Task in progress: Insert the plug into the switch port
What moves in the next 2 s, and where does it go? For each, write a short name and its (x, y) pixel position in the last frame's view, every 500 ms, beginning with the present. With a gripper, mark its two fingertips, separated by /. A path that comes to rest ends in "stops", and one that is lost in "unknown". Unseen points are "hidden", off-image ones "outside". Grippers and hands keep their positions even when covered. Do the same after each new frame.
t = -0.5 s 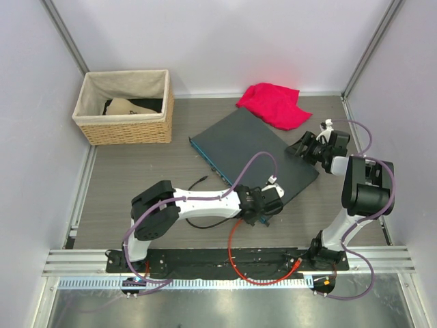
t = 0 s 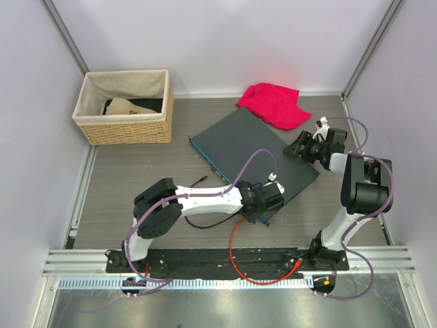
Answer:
robot's left gripper: (248, 212)/(250, 214) (248, 210)/(251, 213) (213, 176)/(236, 188) (141, 157)/(169, 155) (111, 169)/(138, 164)
robot's right gripper: (283, 150)/(294, 155) (283, 151)/(295, 155) (295, 142)/(312, 148) (325, 138)/(349, 145) (330, 154)/(356, 161)

